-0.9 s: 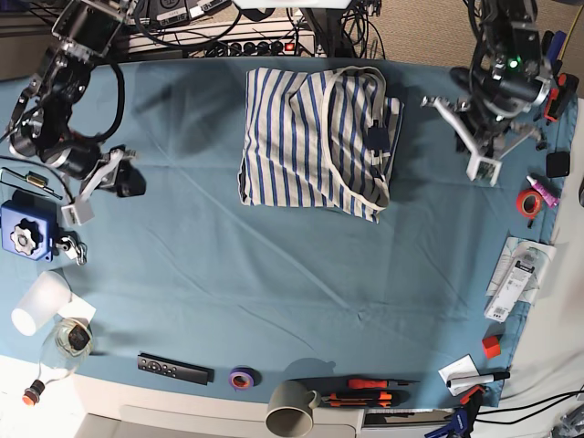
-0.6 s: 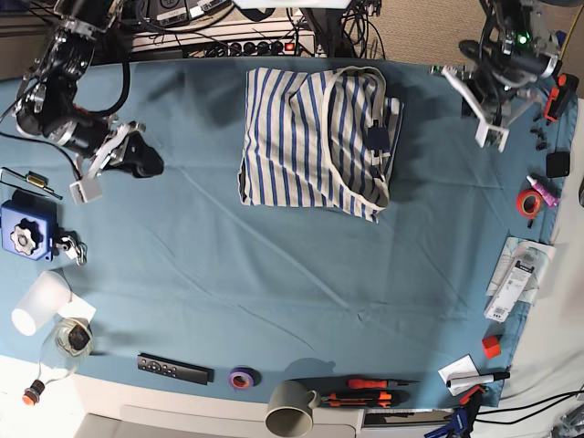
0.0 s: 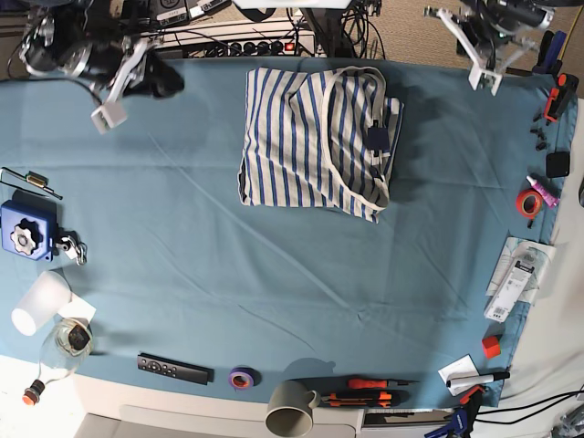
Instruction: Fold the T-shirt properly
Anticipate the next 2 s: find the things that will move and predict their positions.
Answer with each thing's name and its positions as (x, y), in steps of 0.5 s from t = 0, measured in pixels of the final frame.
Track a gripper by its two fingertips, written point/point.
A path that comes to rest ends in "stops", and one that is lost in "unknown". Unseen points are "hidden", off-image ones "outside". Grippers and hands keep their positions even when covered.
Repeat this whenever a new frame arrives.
robot's left gripper: (460, 57)/(459, 56) (456, 23)/(455, 23) (447, 2)/(446, 2) (448, 13)/(447, 13) (444, 11)/(443, 11)
robot's right gripper: (180, 79)/(173, 84) outside/(190, 4) outside outside (195, 7)/(188, 8)

